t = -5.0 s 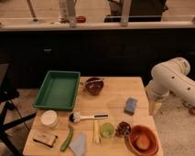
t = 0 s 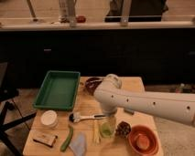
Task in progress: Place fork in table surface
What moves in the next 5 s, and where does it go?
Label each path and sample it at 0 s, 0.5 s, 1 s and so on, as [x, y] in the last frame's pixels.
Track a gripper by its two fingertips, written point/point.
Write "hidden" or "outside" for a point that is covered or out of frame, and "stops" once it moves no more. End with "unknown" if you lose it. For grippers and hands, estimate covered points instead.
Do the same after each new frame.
robot's right gripper: [112, 128]/[103, 107] [110, 128]/[101, 108] [110, 128]/[101, 109] [109, 120]/[101, 102] [106, 114]/[98, 96] [103, 109]/[95, 91] [102, 105]/[94, 87] [101, 100]/[93, 83] [100, 95]/[92, 78] [100, 92]/[92, 75] [99, 96]/[91, 80]

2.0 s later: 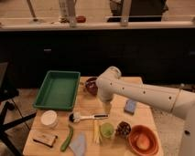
robot's right gripper: [106, 114]/[98, 96] [103, 109]/[95, 91] [102, 105]/[94, 87] [101, 100]/[93, 83] [100, 95]/[92, 78] [100, 92]/[92, 75] [99, 96]/[91, 80] [98, 98]/[90, 82] [98, 99]/[89, 83] [98, 95]/[89, 79] [97, 89]/[89, 72]

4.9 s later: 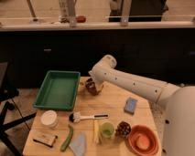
robot's right gripper: [97, 90]/[89, 73] [96, 87]/[88, 70] [96, 87]/[89, 70] [96, 87]/[89, 71] [96, 88]/[90, 71] [97, 87]/[91, 70] [96, 87]/[90, 70] [95, 86]/[89, 72] [93, 82]/[91, 77] [93, 80]/[92, 79] [93, 81]/[92, 79]

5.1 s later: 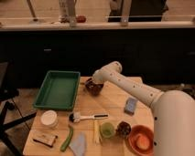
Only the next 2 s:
robot's right gripper: [94, 82]/[92, 78] [95, 87]/[90, 74] stops

